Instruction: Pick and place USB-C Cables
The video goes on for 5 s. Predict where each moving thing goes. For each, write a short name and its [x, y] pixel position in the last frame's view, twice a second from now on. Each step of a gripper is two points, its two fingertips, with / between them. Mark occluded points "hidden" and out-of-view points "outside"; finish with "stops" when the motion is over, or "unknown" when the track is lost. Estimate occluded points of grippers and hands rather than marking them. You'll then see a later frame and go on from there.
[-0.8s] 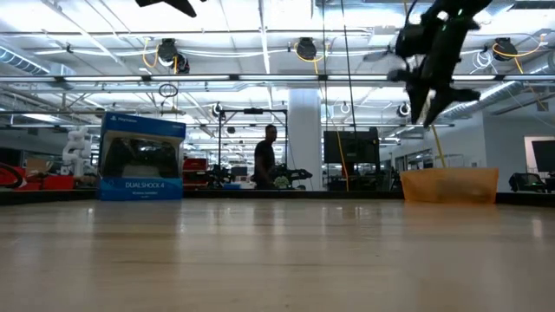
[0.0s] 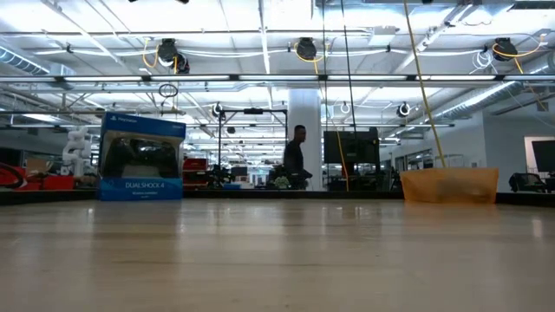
robot's left gripper: [187, 3]/[188, 1] outside [223, 24]/[223, 24] [197, 65]/[197, 64] [173, 90]/[173, 89] [156, 88]/[156, 88] [146, 88]/[146, 88] [137, 94]/[137, 94] [134, 94]/[134, 94] stops
robot's right gripper: outside outside [398, 42]/[398, 42] [405, 50]/[405, 50] [409, 47]/[409, 47] [416, 38]/[416, 38] [429, 41]/[429, 41] [439, 53]/[439, 53] [440, 72]/[440, 72] [436, 82]/[436, 82] [435, 74]/[435, 74]

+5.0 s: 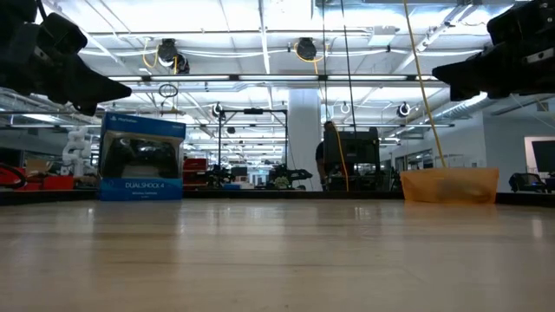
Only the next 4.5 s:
robot's right gripper: [435, 74]/[435, 74] [435, 60]/[435, 60] stops

